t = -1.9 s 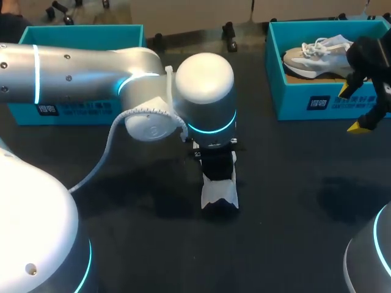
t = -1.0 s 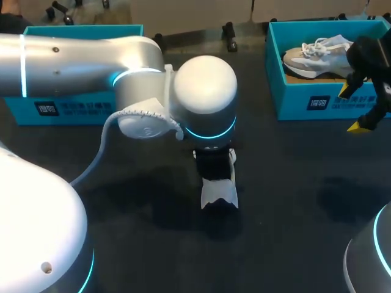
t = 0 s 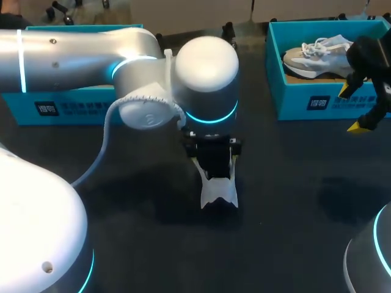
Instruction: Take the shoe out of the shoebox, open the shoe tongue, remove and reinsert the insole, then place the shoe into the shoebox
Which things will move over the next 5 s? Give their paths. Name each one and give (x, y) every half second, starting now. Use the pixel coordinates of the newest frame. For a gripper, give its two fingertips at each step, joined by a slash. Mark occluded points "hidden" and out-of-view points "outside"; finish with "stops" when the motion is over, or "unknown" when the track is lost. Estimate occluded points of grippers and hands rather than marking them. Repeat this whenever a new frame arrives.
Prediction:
robot's left gripper: (230, 155)/(198, 157) (238, 144)/(205, 146) (237, 121)/(203, 123) (233, 109)/(208, 110) (225, 119)/(214, 119) (218, 134)/(208, 133) (219, 139)/(209, 139) (215, 155)/(203, 154) (218, 144)/(207, 144) (214, 157)/(209, 157) (221, 149)/(208, 152)

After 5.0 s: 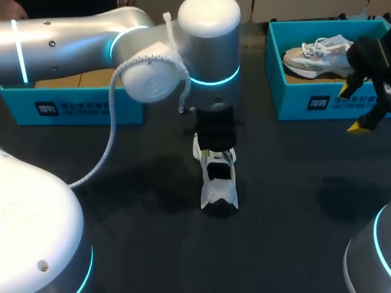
white sneaker with black logo: (216, 167) (216, 167) (216, 167) (216, 167) (216, 167) (216, 167) (216, 167) (216, 165) (214, 156) (209, 137) (203, 114)
robot's left gripper: (221, 149)/(208, 152) (230, 147)/(198, 156) (220, 140)/(194, 159) (211, 145)/(200, 173) (211, 162)/(205, 192) (217, 177)/(214, 208) (221, 183)/(219, 213) (221, 195)/(220, 204) (216, 196)/(215, 200) (208, 177)/(208, 181) (206, 148)/(205, 151)

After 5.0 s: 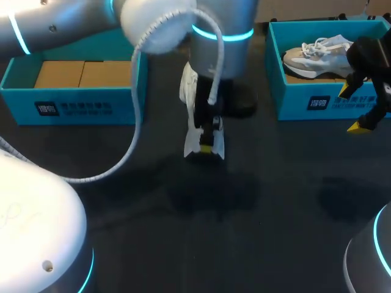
white sneaker with black logo: (203, 114) (201, 102) (179, 83) (150, 66) (116, 55) (80, 50) (59, 42) (47, 33) (45, 30) (53, 31) (62, 33)
robot's left gripper: (206, 148)/(205, 151) (199, 135)/(199, 139) (174, 113)/(173, 116) (134, 90)/(132, 92) (92, 77)/(90, 79) (56, 70)/(53, 72) (32, 61)/(29, 62) (20, 49)/(18, 51) (24, 46)/(21, 48) (20, 44)/(17, 45) (18, 36)/(14, 36)

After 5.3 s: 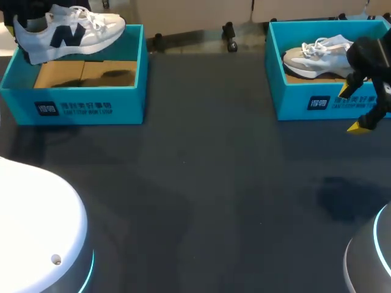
white sneaker with black logo: (66, 34) (64, 43) (62, 45) (64, 51) (69, 60) (74, 69) (79, 78) (80, 80) (81, 83) stops
robot's left gripper: (18, 35)/(14, 34) (14, 37)/(10, 36) (13, 40)/(9, 39) (14, 45)/(10, 44) (21, 54)/(17, 53) (30, 67)/(26, 67) (33, 77)/(29, 76) (35, 84)/(32, 84) (43, 87)/(24, 82) (49, 76)/(22, 70) (44, 65)/(16, 63)

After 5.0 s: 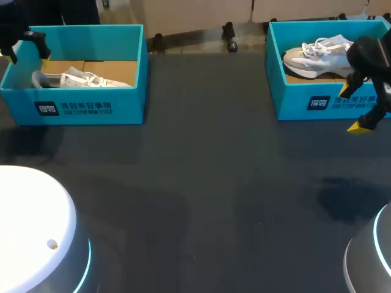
robot's left gripper: (44, 65)/(16, 63) (44, 75)/(13, 79) (44, 86)/(10, 93) (48, 104)/(13, 109) stops
robot's right gripper: (351, 131)/(343, 100) (362, 130)/(355, 100) outside outside outside outside outside (389, 19)/outside (380, 12)/outside (374, 22)/outside (362, 34)/outside

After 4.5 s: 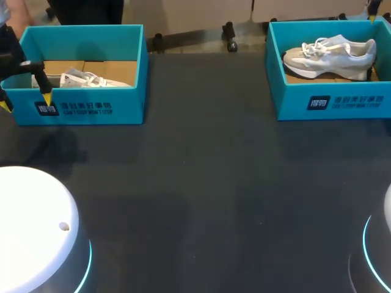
beige and white sneaker: (331, 59) (331, 59) (331, 59) (331, 59) (331, 59) (331, 59) (330, 58) (329, 58) (330, 55) (335, 48) (339, 38)
robot's right gripper: (374, 22)/outside (362, 34)/outside (361, 42)/(390, 44) (360, 46)/(389, 48) (363, 51)/(384, 52) (363, 54)/(380, 55) (363, 58)/(379, 59) (363, 60)/(376, 61) (369, 62)/(372, 62) (378, 53)/(381, 53) (386, 38)/(390, 37)

